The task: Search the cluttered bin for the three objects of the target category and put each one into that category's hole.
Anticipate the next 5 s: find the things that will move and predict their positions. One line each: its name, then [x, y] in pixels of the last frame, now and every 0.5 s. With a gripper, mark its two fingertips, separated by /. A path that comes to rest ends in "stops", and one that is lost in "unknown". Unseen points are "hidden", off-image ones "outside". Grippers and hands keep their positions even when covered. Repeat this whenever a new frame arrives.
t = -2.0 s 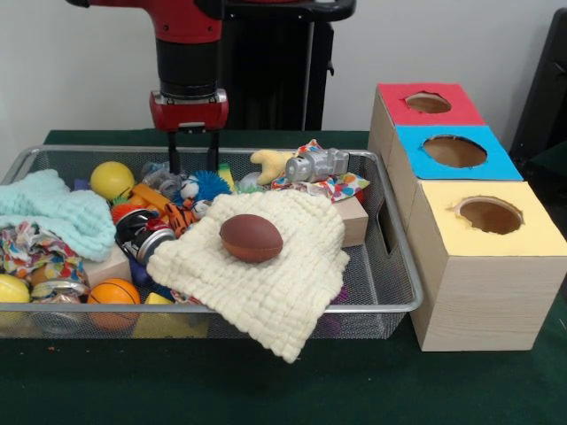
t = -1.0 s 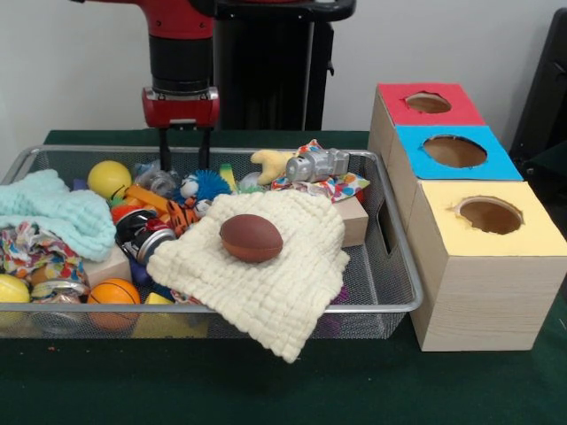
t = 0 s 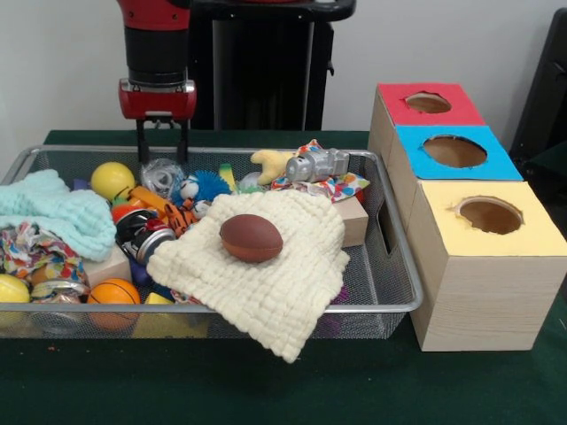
gripper: [174, 163]/[146, 164] [175, 166]/[147, 167] [176, 166]/[148, 167] [185, 170]/[157, 172] [185, 179]/[156, 181] [189, 183]/[160, 185] [193, 184]/[165, 187] [188, 187]/[160, 190] [184, 187]/[156, 189] [184, 188]/[155, 191] [183, 194]/[155, 197]

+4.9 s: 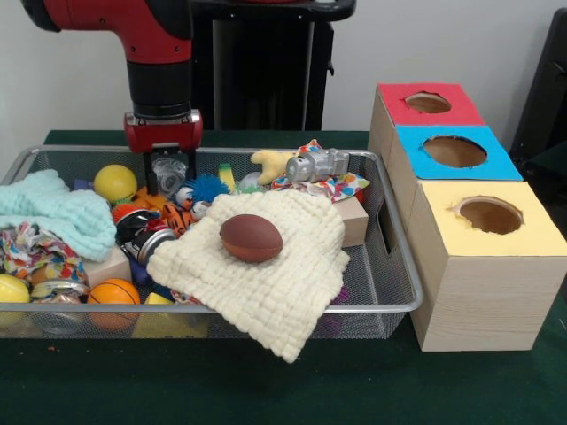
gripper: [183, 193]/[156, 196] [183, 194]/[156, 197] [176, 197]/[164, 198] [176, 198]/[167, 198] [168, 193]/[165, 193] [164, 192]/[164, 192] [171, 195]/[171, 195] [177, 195]/[177, 195] [185, 195]/[175, 196] [193, 193]/[162, 195] [182, 186]/[152, 187]

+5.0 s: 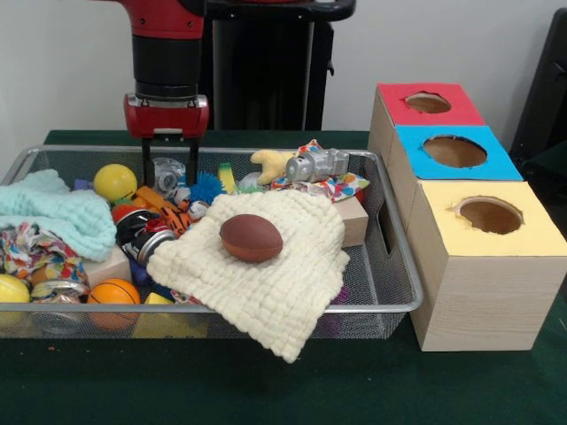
gripper: [182, 186]/[152, 187] [170, 182]/[140, 183] [168, 184]/[140, 185] [171, 188]/[143, 188] [178, 190]/[150, 191] [177, 190]/[149, 191] [177, 190]/[149, 191] [178, 192]/[150, 193] stops

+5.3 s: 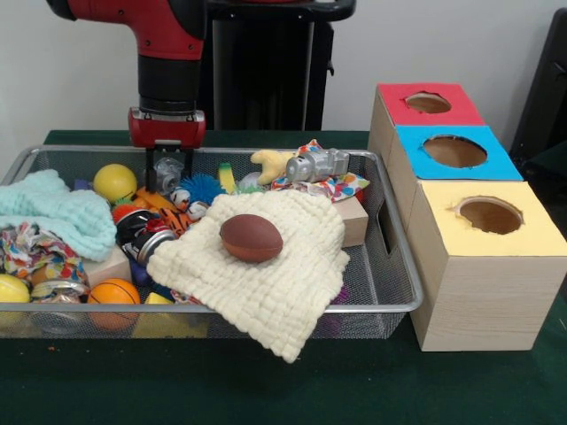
crushed clear plastic bottle: [167, 175] [167, 175] [167, 175] [170, 175] [176, 174] [183, 172] [190, 170] [199, 169] [159, 173] [146, 180] [144, 183]
blue spiky toy with eyes: [199, 191] [198, 192] [198, 192] [200, 192] [203, 192] [209, 192] [213, 193] [215, 194] [208, 190] stops
gripper: [177, 193]/[154, 193] [176, 193]/[156, 193] [174, 194]/[161, 194] [175, 194]/[162, 194] [185, 193]/[172, 194] [191, 192]/[178, 192] [200, 190]/[187, 191] [208, 186]/[194, 188] [218, 190]/[218, 190] [236, 186]/[236, 186] [224, 178]/[224, 178]

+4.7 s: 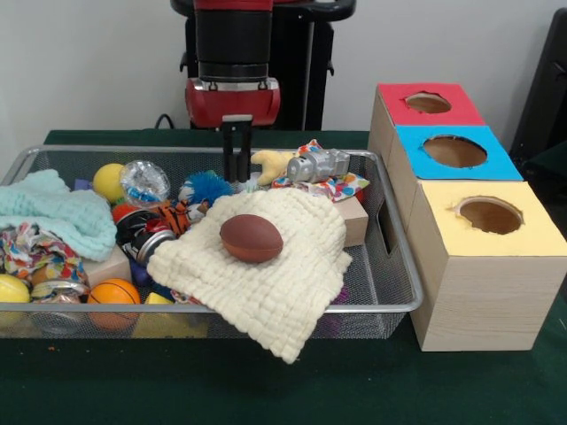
gripper: [234, 182]/[234, 182] [210, 176]/[210, 176] [180, 174]/[180, 174] [157, 171]/[157, 171] [176, 169]/[142, 170] [179, 166]/[147, 166] [183, 165]/[155, 164] [181, 161]/[155, 159] [164, 158]/[137, 155] [153, 168]/[125, 163] [154, 188]/[127, 184]

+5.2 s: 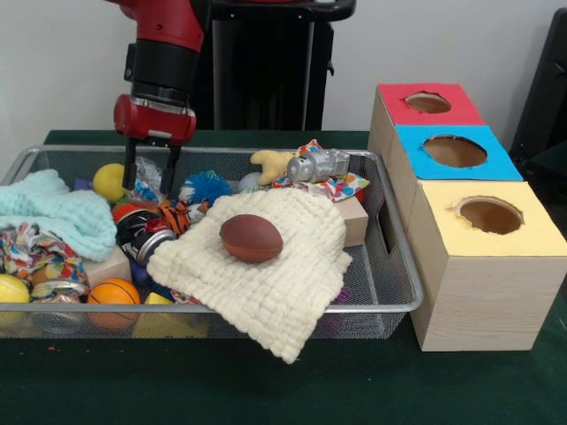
crushed clear plastic bottle: [145, 180] [143, 180] [136, 180] [125, 181] [120, 179] [142, 185] [142, 184] [145, 183] [142, 183] [131, 180] [140, 184]
yellow ball: [114, 182] [114, 182] [110, 180] [106, 177] [104, 176] [112, 181] [112, 182] [112, 182] [112, 181] [106, 177] [112, 182]
gripper: [158, 191]/[132, 189] [156, 192]/[130, 189] [154, 191]/[128, 189] [137, 198]/[107, 196] [125, 198]/[94, 197] [143, 197]/[111, 197] [152, 200]/[120, 201] [168, 204]/[137, 207] [181, 204]/[152, 208] [169, 202]/[139, 204] [166, 196]/[135, 198]

